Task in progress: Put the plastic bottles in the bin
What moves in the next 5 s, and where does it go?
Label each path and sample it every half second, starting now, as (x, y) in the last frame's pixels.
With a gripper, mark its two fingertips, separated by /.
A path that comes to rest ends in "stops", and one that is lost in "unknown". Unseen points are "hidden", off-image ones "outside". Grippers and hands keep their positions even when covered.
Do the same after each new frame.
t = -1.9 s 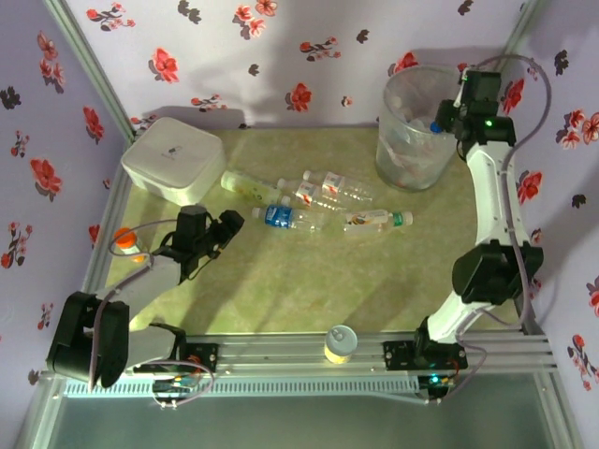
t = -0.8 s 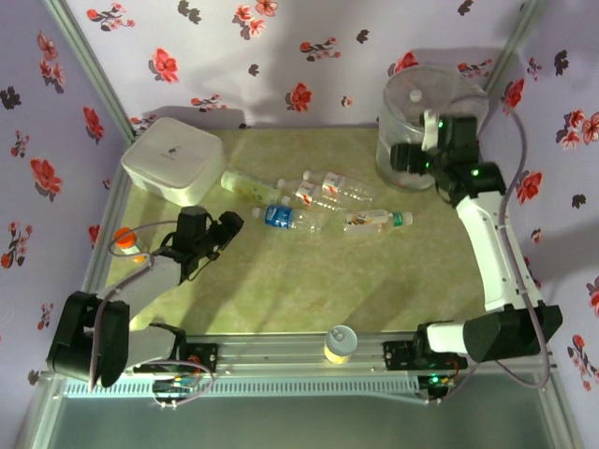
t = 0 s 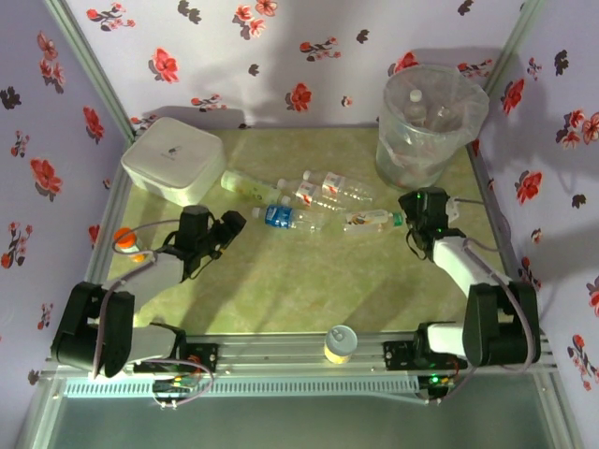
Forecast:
clear bottle with green neck band: (376, 221) (376, 221) (375, 224) (383, 211) (417, 142) (429, 80) (408, 86) (410, 100) (411, 100) (412, 103) (411, 111)
clear bottle with blue cap: (418, 147) (418, 147) (418, 147) (418, 147) hidden (418, 147) (418, 147) (415, 149) (410, 151) stops
clear bottle with white cap: (415, 114) (415, 114) (415, 114) (415, 114) (415, 114) (415, 114) hidden hidden hidden (397, 117) (397, 117)
robot's right gripper: (409, 201)/(418, 223) (400, 202)/(407, 224) (396, 207)/(400, 222) (408, 193)/(412, 204) (448, 104)/(458, 113) (456, 38)/(470, 45) (419, 46)/(433, 48) (415, 75)/(427, 78) (421, 83)/(432, 87) (423, 59)/(434, 64) (400, 88)/(426, 99)

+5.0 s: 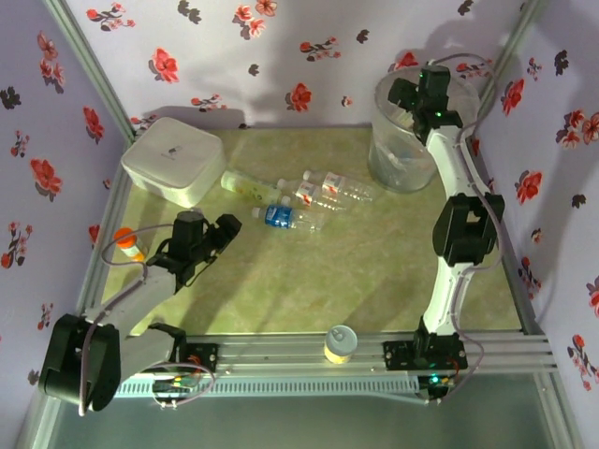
clear bottle with blue label: (290, 219) (290, 219) (290, 219) (290, 219) (289, 218) (305, 189) (387, 79) (416, 77) (411, 114) (409, 116) (407, 119)
robot's left gripper: (222, 242)/(237, 223) (223, 245)/(238, 226) (231, 241)/(246, 223) (200, 232)/(215, 212) (199, 245)/(214, 225) stops
robot's right gripper: (400, 88)/(426, 99) (413, 63)/(446, 72) (327, 148)/(353, 131) (275, 217)/(285, 192) (274, 226)/(280, 207) (272, 203)/(278, 190) (397, 59)/(415, 58) (408, 66)/(429, 71) (413, 60)/(447, 65) (409, 80)/(425, 81) (402, 106)/(418, 106)

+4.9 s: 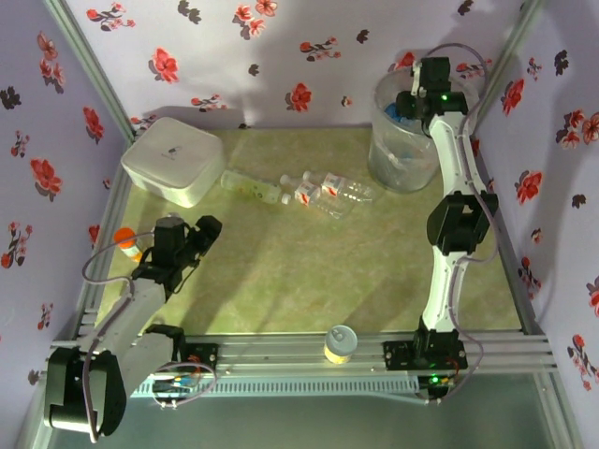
clear bottle with red and white label: (315, 197) (315, 197) (315, 197) (315, 197) (315, 198) (314, 198) (319, 173) (317, 156) (305, 167) (301, 166) (300, 172)
robot's left gripper: (203, 244)/(217, 224) (205, 245)/(219, 225) (213, 249)/(227, 229) (220, 251)/(235, 231) (223, 247)/(239, 228) (226, 244)/(242, 225) (231, 241)/(248, 223) (288, 204)/(310, 203) (292, 197)/(317, 200) (280, 197)/(306, 199) (292, 201)/(305, 202)
robot's right gripper: (402, 106)/(418, 106) (396, 80)/(424, 77) (326, 158)/(349, 143) (301, 198)/(318, 180) (297, 198)/(312, 183) (295, 205)/(308, 192) (298, 166)/(312, 156) (303, 150)/(317, 154) (299, 157)/(313, 163) (291, 158)/(305, 162) (292, 157)/(315, 163)

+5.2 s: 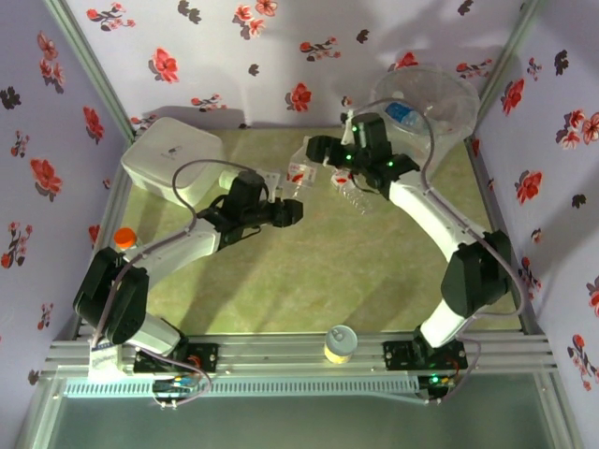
translucent bin with plastic liner: (419, 127) (419, 127) (419, 127) (419, 127) (419, 127) (419, 128) (418, 128) (417, 129) (415, 129) (414, 132) (411, 136)
clear bottle with green neck band: (417, 129) (417, 129) (417, 129) (417, 129) (417, 129) (416, 131) (415, 132) (415, 133) hidden hidden (402, 141)
clear bottle with blue label: (411, 119) (411, 119) (411, 119) (411, 119) (411, 119) (410, 120) (409, 121) (414, 109) (428, 78) (435, 68) (430, 91)
clear bottle with red and white label: (299, 176) (312, 181) (315, 186) (348, 152) (423, 71) (427, 84) (431, 97) (431, 109) (425, 121) (421, 129) (419, 133)
clear bottle with blue cap: (407, 152) hidden hidden hidden (407, 152) (406, 153) (406, 154) (405, 155) (404, 156) (402, 159) (400, 164)
clear bottle with white cap: (399, 116) (399, 116) (399, 116) (399, 116) (399, 116) (398, 116) (398, 116) (397, 116) (394, 117) (391, 120) (387, 124)
robot's left gripper: (289, 206)/(303, 208) (297, 209)/(311, 213) (301, 213)/(315, 218) (294, 205)/(320, 214) (283, 209)/(309, 216) (282, 209)/(308, 217) (279, 211)/(306, 218) stops
robot's right gripper: (310, 148)/(333, 153) (313, 153)/(335, 155) (318, 157)/(326, 158) (333, 139)/(342, 140) (446, 36)/(459, 40) (432, 65)/(444, 67) (440, 72)/(452, 75) (436, 77)/(447, 80) (425, 85)/(435, 87) (394, 129)/(404, 130) (396, 117)/(422, 119)

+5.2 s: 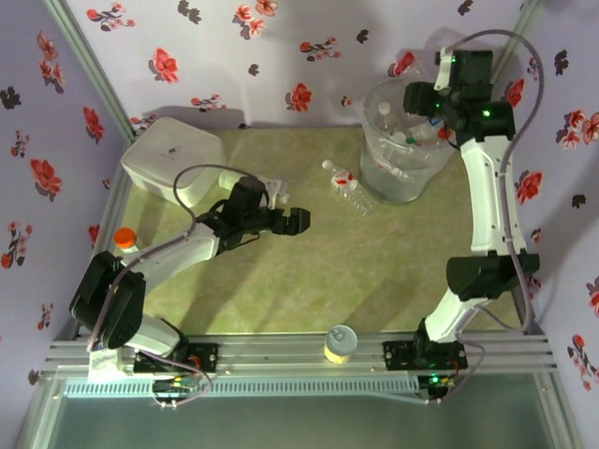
pale green bottle: (253, 187) (253, 187) (253, 187) (253, 187) (253, 187) (258, 187) (275, 185) (298, 190) (305, 192) (345, 153) (424, 85)
robot's left gripper: (283, 213)/(309, 217) (277, 218)/(303, 221) (244, 220)/(270, 211) (244, 205)/(266, 187) (250, 197)/(271, 177) (257, 201)/(269, 189) (279, 197)/(291, 195) (300, 204)/(308, 206) (305, 206)/(313, 209) (291, 199)/(311, 205) (261, 202)/(284, 206)
robot's right gripper: (412, 96)/(440, 98) (425, 79)/(451, 82) (418, 108)/(439, 112) (420, 89)/(447, 93) (382, 145)/(420, 144) (378, 154)/(414, 154) (345, 144)/(372, 148) (310, 158)/(330, 162) (300, 160)/(315, 165) (315, 137)/(327, 142) (447, 40)/(469, 48)

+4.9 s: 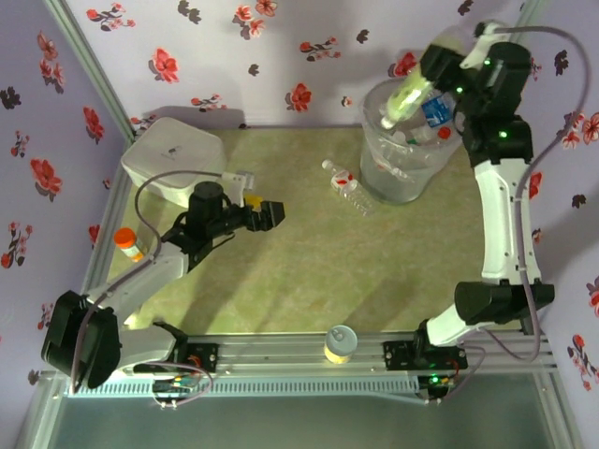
translucent bin with plastic liner: (410, 138) (410, 138) (409, 139) (409, 139) (402, 147) (400, 151) (398, 154) stops
clear bottle with green neck band: (402, 141) (400, 142) (393, 143) (391, 143) (383, 148) (382, 153) (381, 158) (380, 163) stops
clear bottle with blue label: (431, 99) (431, 99) (433, 101) (434, 100) (431, 106) (430, 109) (429, 113) (428, 117) (428, 117) (428, 117) hidden
clear bottle with red and white label: (418, 136) hidden hidden hidden hidden hidden hidden (406, 172) (406, 172) (406, 172) hidden
clear bottle with red and white label: (348, 188) (348, 188) (348, 188) (348, 188) (344, 190) (341, 191) (338, 191) (335, 192) (331, 190) (310, 191) (292, 168)
pale green bottle: (422, 79) (430, 111) (421, 133) (409, 142) (400, 146) (399, 148) stops
clear bottle with blue cap: (399, 166) (399, 166) (398, 168) (398, 168) (389, 177) (388, 181) (386, 185) stops
clear bottle with white cap: (386, 126) (386, 126) (387, 127) (387, 127) (385, 133) (383, 137) (382, 140) (380, 144) (381, 144) (381, 144) hidden
robot's left gripper: (262, 200)/(285, 205) (259, 204)/(283, 207) (260, 206)/(283, 207) (262, 205)/(285, 204) (260, 207)/(284, 203) (272, 205)/(296, 196) (292, 198)/(320, 195) (310, 212)/(336, 210) (317, 213)/(336, 212) (296, 216)/(310, 215) (283, 199)/(295, 201)
robot's right gripper: (429, 51)/(448, 58) (431, 89)/(451, 95) (412, 119)/(430, 123) (396, 126)/(414, 128) (383, 139)/(401, 141) (380, 160)/(407, 163) (398, 133)/(429, 135) (401, 137)/(413, 138) (395, 141)/(415, 143) (389, 126)/(412, 130) (338, 121)/(364, 126)

